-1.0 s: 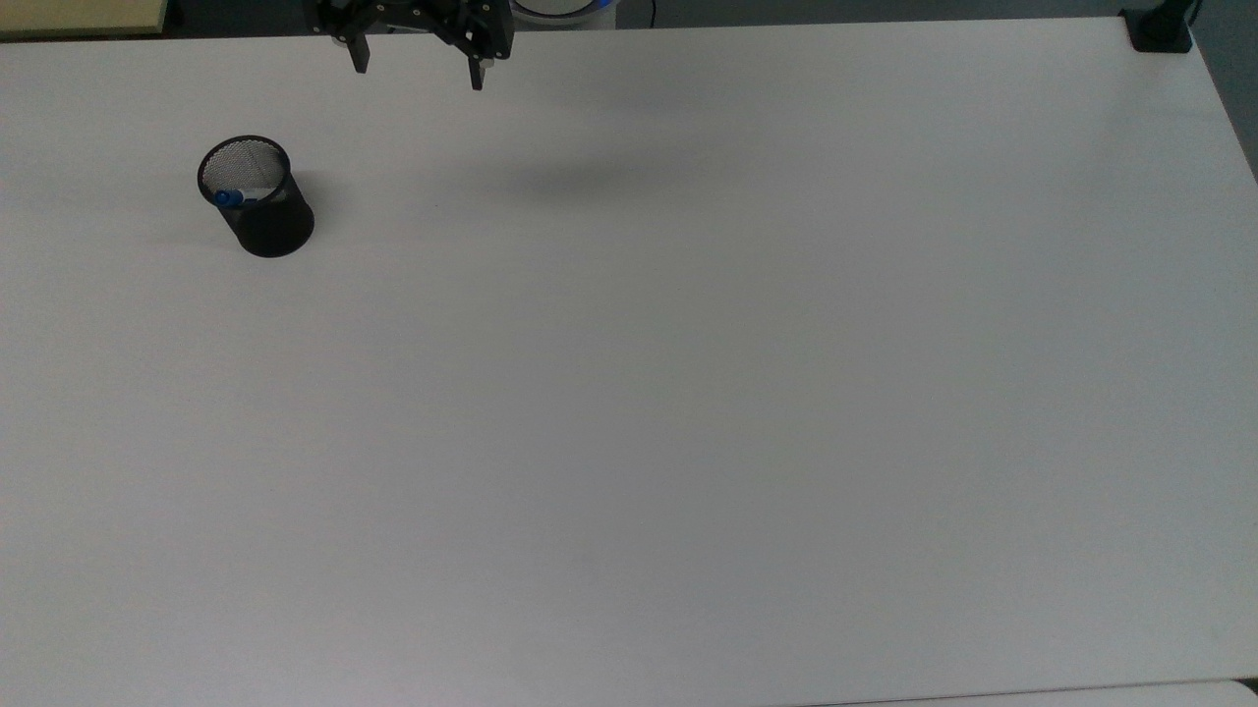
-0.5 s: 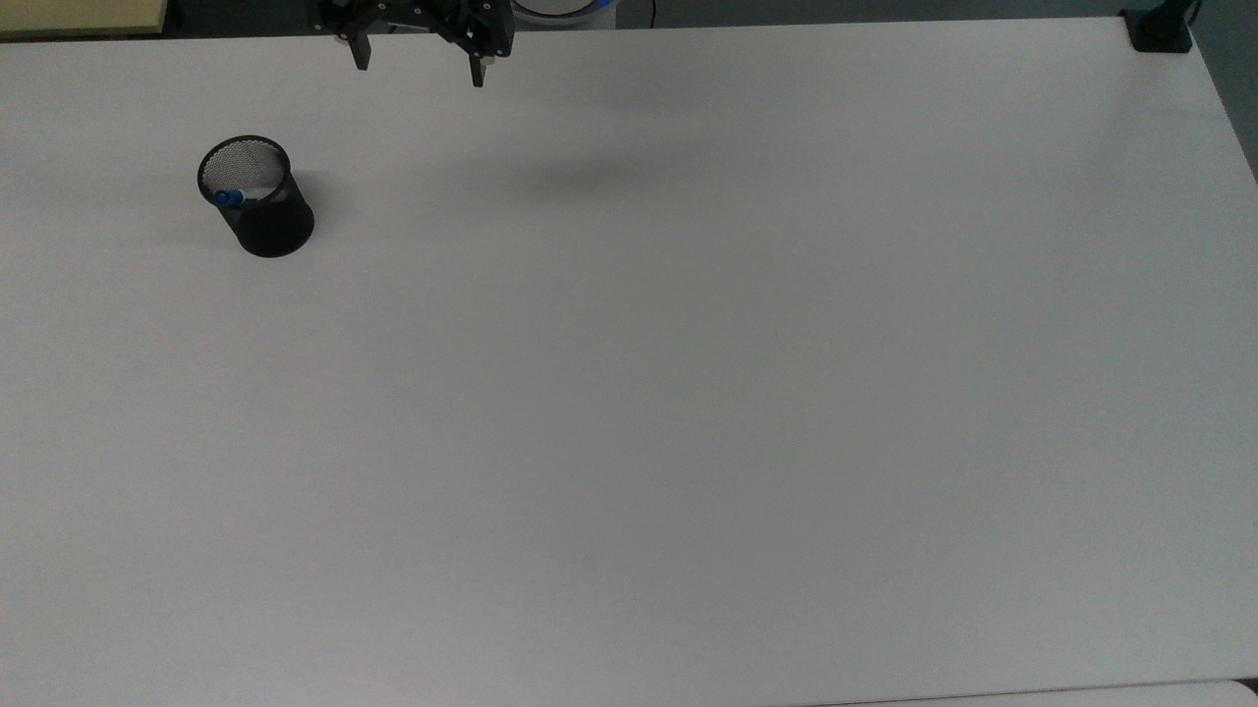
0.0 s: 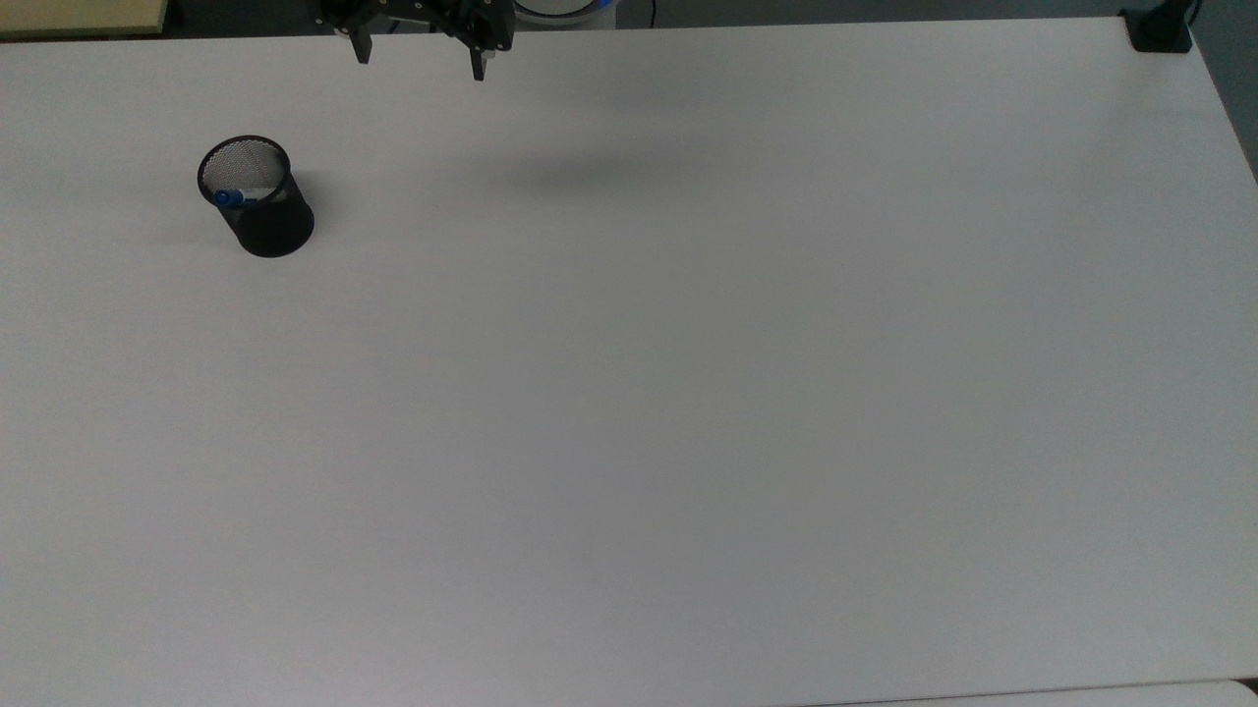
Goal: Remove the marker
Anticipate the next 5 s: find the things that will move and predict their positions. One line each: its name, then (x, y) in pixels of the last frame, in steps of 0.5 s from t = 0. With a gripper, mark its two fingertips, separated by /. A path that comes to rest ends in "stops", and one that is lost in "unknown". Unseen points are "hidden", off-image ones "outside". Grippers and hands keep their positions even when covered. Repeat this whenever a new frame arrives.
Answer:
gripper: (371, 58)/(476, 74) (345, 56)/(450, 74) (261, 81)/(359, 96) (190, 122)/(279, 138) (187, 168)/(260, 181) (202, 192)/(257, 202) (214, 204)/(251, 211) (220, 209)/(247, 213) (209, 202)/(228, 205) stops

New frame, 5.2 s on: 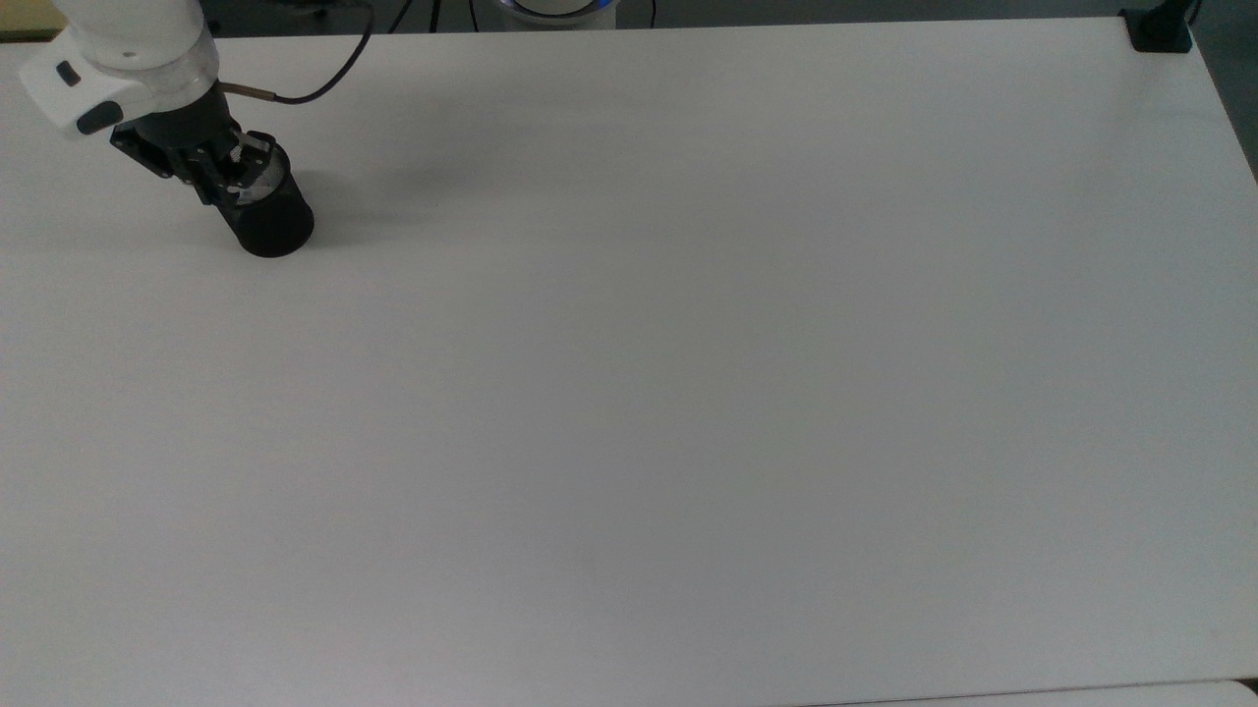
blue and white marker: (248, 200) (225, 150) (256, 86) (409, 124) hidden hidden (492, 232) (478, 234) stops
gripper: (211, 198)/(228, 201) (178, 144)/(197, 147) (198, 70)/(218, 71) (383, 141)/(401, 140) (460, 194)/(477, 194) (473, 216)/(492, 216) (463, 215)/(506, 216) (411, 173)/(505, 179) (369, 91)/(473, 99) (333, 54)/(439, 66) (340, 54)/(446, 65)

